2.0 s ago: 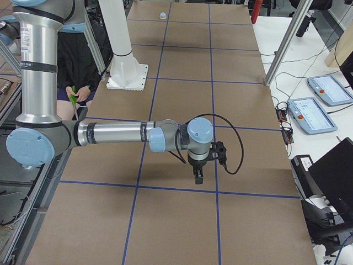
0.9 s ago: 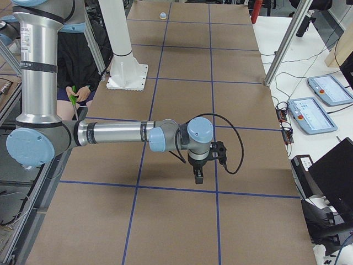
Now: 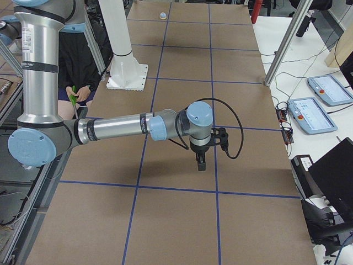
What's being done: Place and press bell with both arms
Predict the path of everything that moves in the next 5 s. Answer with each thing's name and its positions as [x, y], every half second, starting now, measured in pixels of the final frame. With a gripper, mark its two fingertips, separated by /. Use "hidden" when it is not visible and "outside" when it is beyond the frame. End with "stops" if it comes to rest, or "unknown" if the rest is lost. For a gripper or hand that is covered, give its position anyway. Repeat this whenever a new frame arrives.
robot's left gripper: outside outside/[188, 4] [177, 5]/[173, 9] [165, 7]/[162, 12] [162, 10]/[158, 14] [162, 15]/[159, 19] [162, 18]/[159, 22] [161, 17]/[158, 21] [160, 17]/[157, 21] [159, 18]/[157, 21] [158, 15]/[155, 17]
robot's right gripper: [199, 150]/[201, 168] [200, 137]/[203, 155] [201, 125]/[204, 141] stops

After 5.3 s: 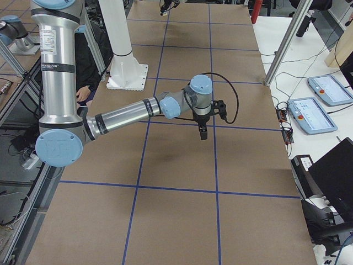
small blue and white bell: [163, 12] [179, 22] [195, 33] [198, 47] [199, 61] [200, 72] hidden hidden hidden hidden hidden
robot's left gripper: [161, 16]/[158, 18] [177, 23]/[174, 26] [192, 34]/[190, 38] [198, 50]/[197, 56] [199, 65]/[198, 71] [196, 73]/[196, 79] [196, 77]/[196, 82] [198, 75]/[197, 82] [210, 62]/[210, 69] [218, 38]/[216, 44] [213, 15]/[211, 20]
robot's right gripper: [200, 124]/[203, 139] [200, 124]/[203, 139] [200, 124]/[203, 139] [200, 124]/[203, 139] [200, 124]/[203, 139] [200, 124]/[203, 139] [200, 124]/[203, 139] [200, 123]/[203, 138] [206, 111]/[211, 126] [206, 98]/[211, 112] [207, 81]/[212, 93]

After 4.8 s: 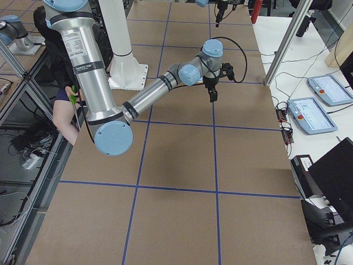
robot's left gripper: [216, 24]/[213, 29] [206, 5]/[204, 10] outside/[191, 3] outside stops
robot's right gripper: [207, 88]/[212, 101] [205, 73]/[209, 85] [201, 66]/[204, 76] [199, 66]/[201, 74] [200, 70]/[200, 72] [200, 74]/[200, 74] [199, 76]/[199, 76] [199, 76]/[199, 76] [202, 72]/[202, 72] [213, 65]/[214, 70] [228, 75]/[231, 86]

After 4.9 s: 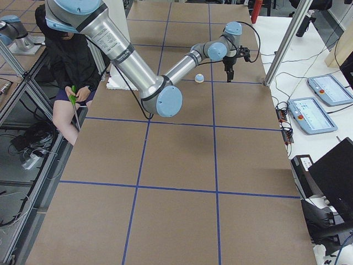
robot's right gripper: [226, 72]/[228, 82] [238, 103]/[245, 117] [224, 149]/[233, 167] [201, 174]/[206, 195] [192, 171]/[194, 191] [193, 164]/[195, 183] stops

